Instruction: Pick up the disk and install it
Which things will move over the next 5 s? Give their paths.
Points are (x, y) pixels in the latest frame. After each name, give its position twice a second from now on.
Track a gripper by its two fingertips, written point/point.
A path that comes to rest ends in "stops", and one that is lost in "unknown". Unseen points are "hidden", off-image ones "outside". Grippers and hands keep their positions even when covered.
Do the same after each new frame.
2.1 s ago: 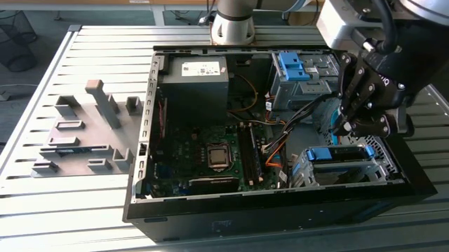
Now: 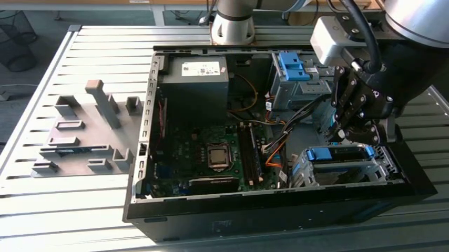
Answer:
gripper: (335, 136)/(335, 136) (336, 136)/(336, 136) (347, 136)/(347, 136) (360, 135)/(360, 136) (369, 135)/(369, 135) (367, 131)/(367, 131) (365, 127)/(365, 127) (365, 128)/(365, 129) (363, 126)/(365, 130) stops

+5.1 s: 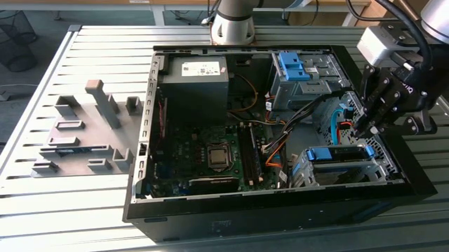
gripper: (362, 127)/(366, 134) (361, 127)/(365, 134) (360, 128)/(364, 135) (361, 129)/(363, 133) (357, 130)/(359, 133) (357, 132)/(359, 135) (356, 135)/(358, 138) (356, 138)/(357, 141) stops

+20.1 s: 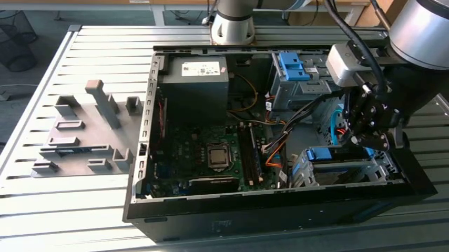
gripper: (348, 141)/(348, 142) (353, 136)/(353, 136) (357, 130)/(357, 130) (352, 129)/(352, 130) (351, 125)/(352, 126) (351, 119)/(351, 120) (350, 114)/(350, 114) (348, 108)/(348, 109) (346, 105)/(346, 106) (345, 103)/(347, 106) (347, 105)/(349, 109)

